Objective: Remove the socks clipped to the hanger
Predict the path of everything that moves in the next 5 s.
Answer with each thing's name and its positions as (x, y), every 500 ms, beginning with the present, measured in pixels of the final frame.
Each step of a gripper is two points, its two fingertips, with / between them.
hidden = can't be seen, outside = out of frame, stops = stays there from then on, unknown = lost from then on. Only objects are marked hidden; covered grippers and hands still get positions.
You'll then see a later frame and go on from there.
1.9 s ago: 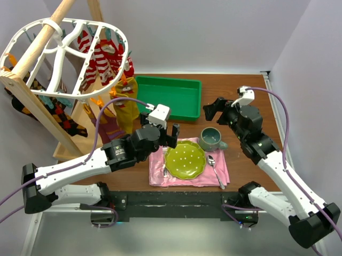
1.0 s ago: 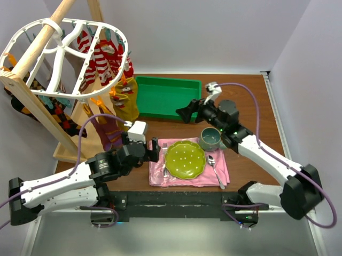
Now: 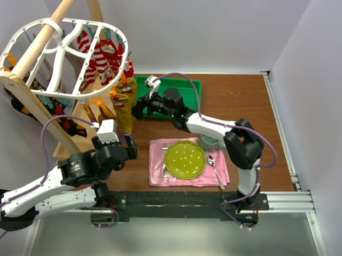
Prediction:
yellow bear sock: (130, 97) (132, 96) (142, 93) (144, 101) (142, 109) (140, 116) (135, 123) (129, 124) (126, 124) (123, 127) (120, 132)
yellow bear sock: (122, 113) (123, 112) (126, 111) (125, 112) (119, 115) (114, 118) (109, 121) (106, 124) (104, 125) (101, 126) (100, 126)
maroon, purple and orange sock: (112, 126) (113, 126) (115, 124) (113, 125) (103, 128) (93, 130) (87, 132) (86, 133) stops
robot's left gripper: (115, 145)/(136, 144) (114, 144)/(134, 142) (118, 140)/(137, 139) (124, 138)/(142, 139) (124, 138)/(142, 139) (122, 130)/(139, 130) (124, 125)/(140, 125) (123, 130)/(139, 127) (121, 130)/(138, 127) (126, 130)/(132, 129) (126, 131)/(126, 131)
robot's right gripper: (128, 110)/(138, 100) (131, 105)/(132, 104) (149, 97)/(149, 97) (153, 115)/(153, 115) (152, 128)/(152, 128) (151, 133)/(151, 133) (144, 141)/(144, 141) (138, 140)/(138, 140) (137, 140)/(137, 140) (134, 143)/(134, 143) (130, 150)/(136, 138)

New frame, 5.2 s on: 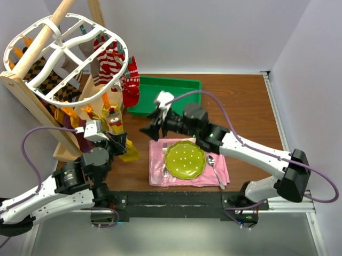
yellow bear sock: (120, 133) (120, 134) (120, 134) (121, 134) (121, 134) (122, 137) (128, 141) (142, 143) (163, 126) (178, 95) (179, 100)
robot's left gripper: (125, 132)/(125, 132) (127, 133)/(127, 133) (127, 133)/(127, 133) (128, 133)/(128, 133) (128, 133)/(128, 133) (130, 134)/(130, 134) (133, 136)/(133, 136) (144, 135)/(144, 135) (178, 121)/(178, 121) (185, 89)/(185, 89) (179, 88)/(192, 92)
robot's right gripper: (139, 130)/(145, 118) (115, 103)/(118, 92) (109, 102)/(111, 94) (102, 100)/(105, 92) (102, 96)/(103, 93) (101, 95)/(101, 95) (102, 98)/(107, 92) (134, 108)/(147, 101) (199, 104)/(217, 105) (218, 113)/(236, 115) (213, 118)/(231, 119)

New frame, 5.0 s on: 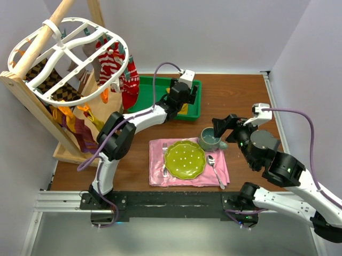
yellow bear sock: (98, 123) (99, 122) (99, 125) (100, 127) (100, 125) (102, 124) (116, 116) (131, 108) (136, 107) (135, 112) (134, 116)
maroon, purple and orange sock: (83, 132) (83, 131) (86, 133) (88, 133) (88, 133) (88, 133) (96, 131) (107, 127) (118, 120) (120, 118) (112, 123)
robot's left gripper: (179, 88)/(192, 92) (181, 104)/(195, 110) (156, 134)/(170, 138) (144, 155)/(158, 158) (145, 160)/(158, 161) (145, 160)/(158, 161) (147, 157)/(159, 158) (148, 152)/(158, 154) (139, 140)/(151, 141) (132, 133)/(145, 132) (131, 127)/(146, 125)
robot's right gripper: (213, 118)/(231, 119) (204, 118)/(223, 117) (176, 117)/(194, 110) (127, 125)/(140, 108) (97, 134)/(110, 116) (103, 117)/(106, 115) (122, 98)/(122, 98) (134, 96)/(134, 96) (138, 101)/(138, 101) (138, 110)/(138, 110) (137, 113)/(137, 113)

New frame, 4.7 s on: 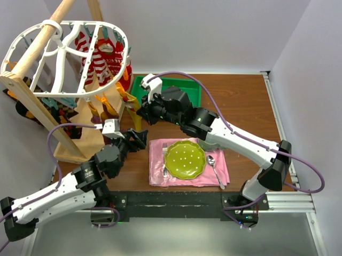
yellow bear sock: (135, 115) (134, 117) (133, 118) (134, 118) (135, 117) (135, 117) (135, 117) (141, 123) (147, 130) (155, 134) (168, 120)
maroon, purple and orange sock: (113, 122) (112, 124) (110, 125) (111, 124) (110, 125) (111, 125) (111, 125) (113, 123) (115, 120) (118, 118) (122, 114)
robot's left gripper: (132, 131)/(146, 130) (135, 124)/(143, 123) (141, 126)/(141, 126) (143, 127)/(143, 127) (145, 127)/(145, 127) (145, 127)/(145, 127) (145, 128)/(145, 128) (145, 128)/(145, 128) (146, 129)/(146, 129) (151, 131)/(151, 131) (170, 116)/(170, 116)
robot's right gripper: (137, 111)/(137, 111) (136, 114)/(136, 114) (134, 115)/(137, 112) (130, 105)/(139, 95) (122, 99)/(129, 87) (113, 101)/(119, 88) (111, 101)/(118, 89) (111, 93)/(113, 89) (110, 91)/(114, 86) (125, 102)/(135, 90) (172, 95)/(190, 89)

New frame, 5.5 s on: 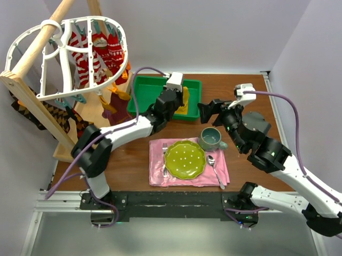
maroon, purple and orange sock: (122, 108) (124, 114) (123, 114) (121, 113) (120, 113) (121, 114) (122, 115) (124, 116) (131, 122) (135, 125) (134, 124)
robot's left gripper: (180, 89)/(180, 89) (172, 87)/(189, 91) (178, 106)/(194, 113) (154, 132)/(171, 137) (134, 146)/(151, 147) (126, 152)/(144, 151) (125, 151)/(143, 150) (126, 148)/(143, 147) (132, 141)/(148, 142) (132, 137)/(149, 139) (140, 136)/(140, 136)
robot's right gripper: (199, 103)/(218, 100) (197, 109)/(216, 106) (194, 109)/(213, 106) (175, 111)/(193, 103) (139, 107)/(150, 95) (119, 117)/(129, 104) (114, 115)/(125, 104) (126, 109)/(126, 109) (140, 114)/(140, 114) (136, 130)/(136, 130) (133, 128)/(133, 128)

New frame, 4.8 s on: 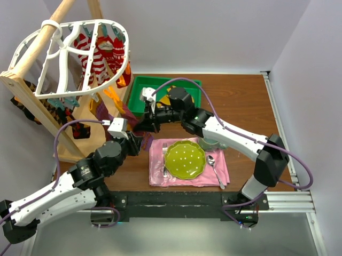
maroon, purple and orange sock: (134, 123) (134, 124) (135, 124) (136, 124) (136, 123) (137, 122) (139, 118) (141, 119) stops
robot's left gripper: (138, 136)/(142, 136) (141, 136)/(141, 136) (143, 137)/(143, 137) (144, 137)/(144, 137) (145, 136)/(145, 136) (141, 137)/(146, 137) (132, 127)/(140, 128) (119, 111)/(130, 108) (113, 101)/(126, 96) (110, 94)/(125, 88) (109, 87)/(123, 80)
robot's right gripper: (133, 128)/(133, 128) (133, 127)/(134, 124) (134, 123)/(137, 114) (133, 125)/(137, 114) (136, 129)/(139, 121) (140, 124)/(140, 124) (141, 123)/(141, 123) stops

